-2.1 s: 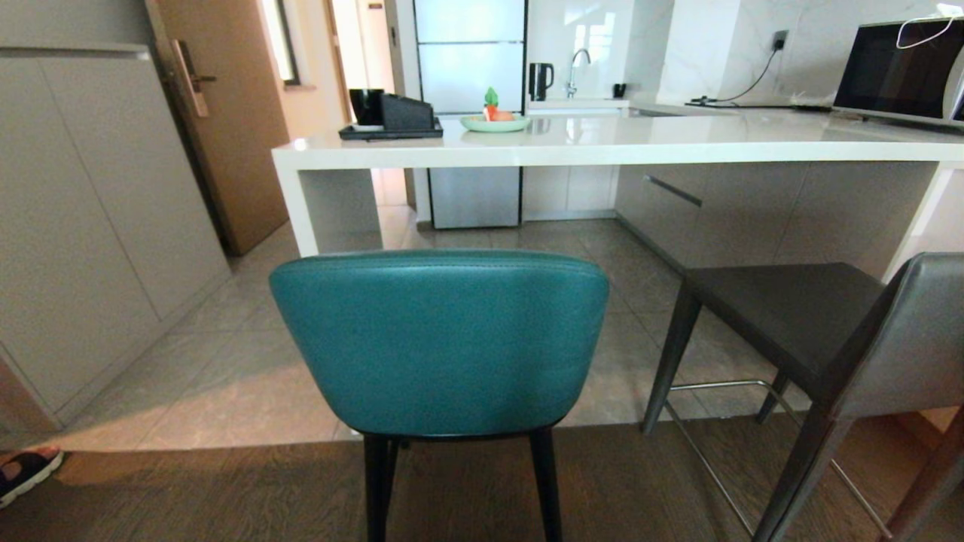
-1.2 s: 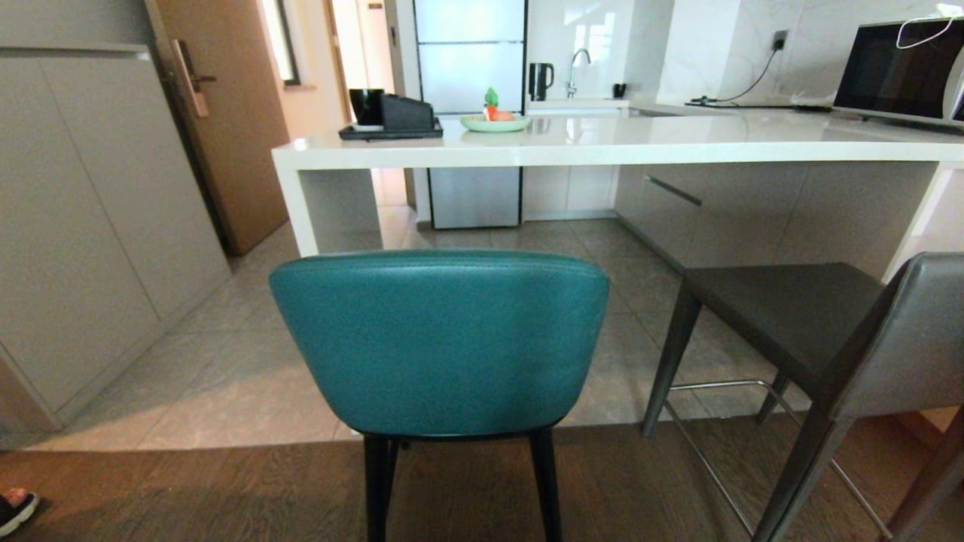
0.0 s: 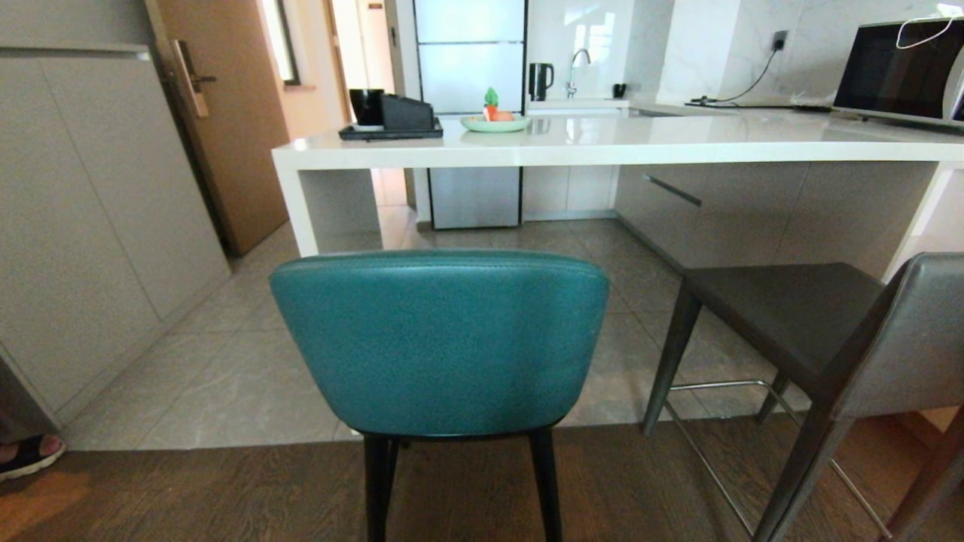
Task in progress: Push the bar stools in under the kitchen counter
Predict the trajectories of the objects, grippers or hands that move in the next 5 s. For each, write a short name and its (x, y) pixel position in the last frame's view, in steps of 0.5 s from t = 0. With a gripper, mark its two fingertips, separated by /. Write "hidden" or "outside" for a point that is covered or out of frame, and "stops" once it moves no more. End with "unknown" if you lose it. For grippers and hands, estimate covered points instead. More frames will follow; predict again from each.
teal bar stool with black legs: (444, 384) (444, 384) (444, 384) (444, 384) (444, 384) (439, 405) stops
robot's left gripper: outside outside outside outside outside outside outside outside (70, 385)/(73, 385) (226, 321)/(229, 321) (272, 299)/(274, 299)
robot's right gripper: outside outside outside outside outside outside outside outside outside (874, 340)/(877, 340) (757, 292)/(760, 293)

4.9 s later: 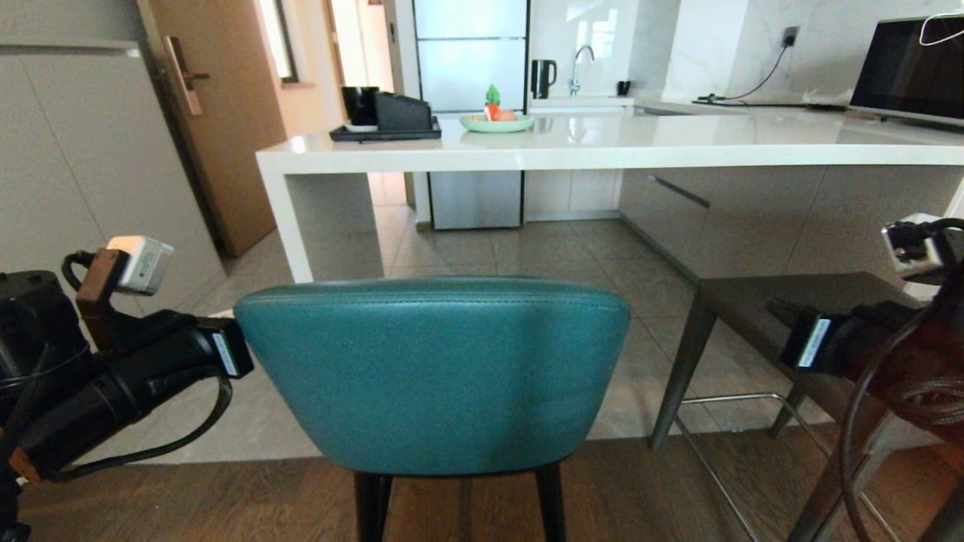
teal bar stool with black legs: (438, 410) (438, 410) (438, 410) (439, 406) (439, 403) (440, 398) (441, 393) (444, 390) (446, 388) (446, 386) (441, 370)
robot's left gripper: (273, 295)/(275, 295) (251, 316)/(253, 316) (263, 323)/(265, 323) (272, 328)/(274, 328) (283, 322)/(285, 322) (296, 326)/(298, 326) (295, 318)/(297, 318) (303, 309)/(305, 309) (305, 314)/(307, 314) stops
robot's right gripper: (771, 292)/(773, 292) (699, 292)/(702, 292) (655, 304)/(658, 304) (634, 318)/(636, 318) (622, 309)/(625, 309) (612, 298)/(614, 298) stops

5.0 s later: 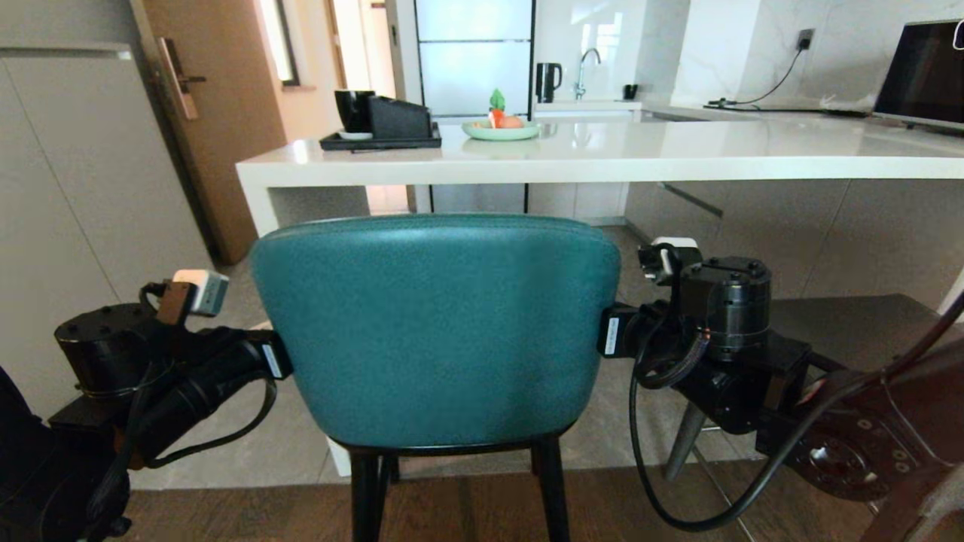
teal bar stool with black legs: (441, 370) (431, 374) (420, 379) (410, 383) (423, 398) (438, 392) (444, 383) (447, 378) (449, 369) (448, 358) (447, 350)
robot's left gripper: (307, 316)/(309, 316) (307, 322)/(309, 322) (278, 336)/(280, 336) (269, 357)/(272, 357) (280, 351)/(282, 351) (302, 335)/(304, 335) (311, 319)/(313, 319) (315, 321)/(317, 321) (321, 311)/(323, 312) (327, 300)/(328, 301) (330, 292)/(332, 292)
robot's right gripper: (613, 296)/(616, 296) (615, 302)/(617, 302) (618, 312)/(620, 312) (589, 303)/(592, 303) (596, 320)/(598, 319) (610, 346)/(612, 345) (605, 329)/(608, 329) (615, 316)/(617, 316) (607, 302)/(609, 302) (598, 289)/(600, 289) (592, 276)/(593, 276)

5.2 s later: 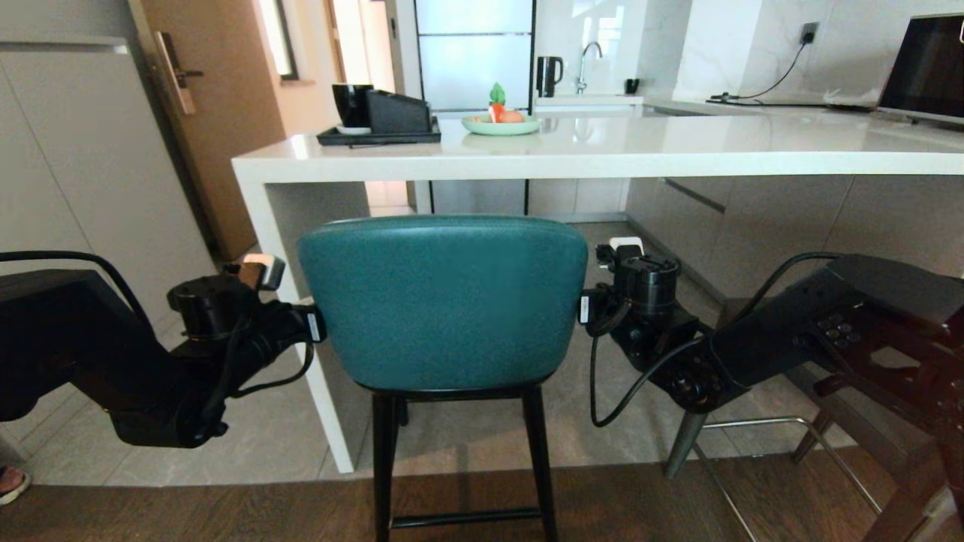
teal bar stool with black legs: (447, 348) (447, 344) (444, 334) (441, 327) (438, 319) (440, 318) (440, 319) (441, 319) (443, 313) stops
robot's left gripper: (332, 290)/(333, 290) (336, 293)/(337, 293) (338, 279)/(340, 279) (341, 272)/(343, 272) (341, 260)/(342, 260) (343, 255)/(344, 256) (331, 258)/(333, 258) (340, 251)/(342, 251) (339, 247)/(341, 248) (344, 244)/(346, 244) (348, 241)/(349, 242)
robot's right gripper: (590, 276)/(592, 275) (583, 270)/(585, 270) (575, 259)/(577, 259) (568, 251)/(570, 251) (563, 238)/(565, 238) (566, 234)/(568, 234) (572, 240)/(574, 240) (568, 234)/(570, 234) (552, 229)/(554, 229) stops

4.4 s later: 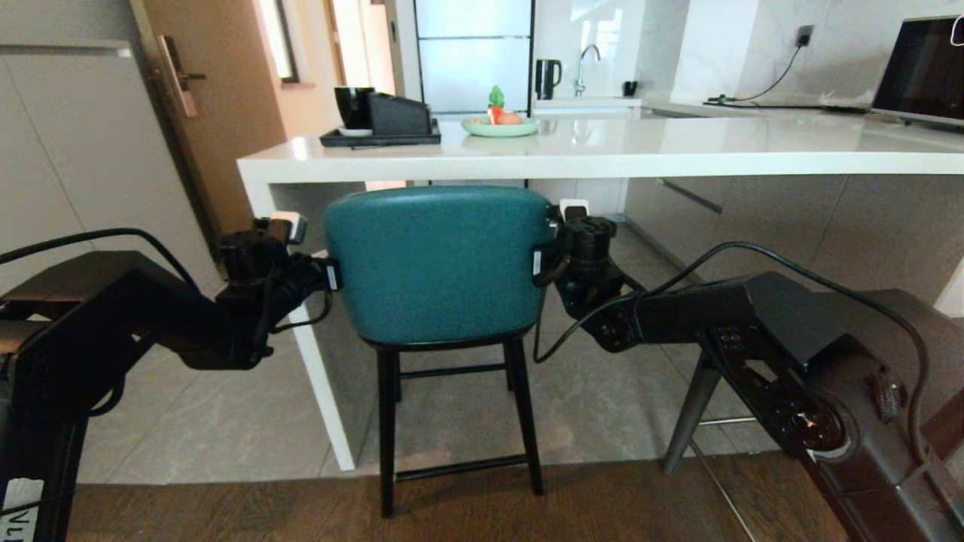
robot's left gripper: (342, 245)/(344, 245) (347, 241)/(349, 241) (347, 240)/(349, 240) (343, 240)/(345, 240) (306, 264)/(307, 264) (255, 287)/(257, 287) (164, 286)/(167, 286) (20, 352)/(23, 352) outside outside outside
robot's right gripper: (549, 231)/(551, 231) (546, 231)/(548, 231) (545, 232)/(546, 232) (546, 230)/(548, 230) (579, 232)/(581, 232) (664, 246)/(666, 246) (892, 273)/(895, 273) outside outside outside outside

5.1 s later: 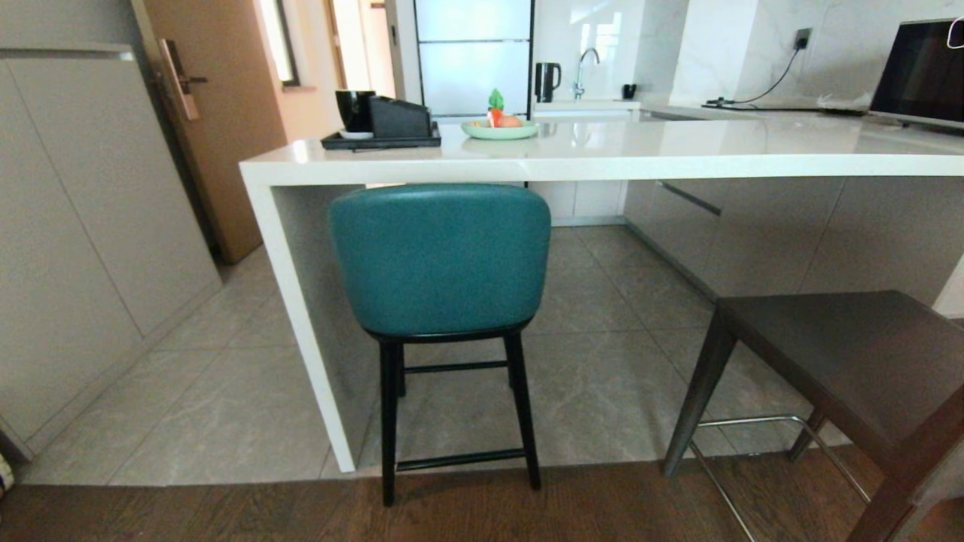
teal bar stool with black legs: (444, 306) (444, 306) (444, 304) (444, 301) (447, 287) (447, 283) (447, 283) (433, 283) (402, 283) (363, 283) (322, 282)

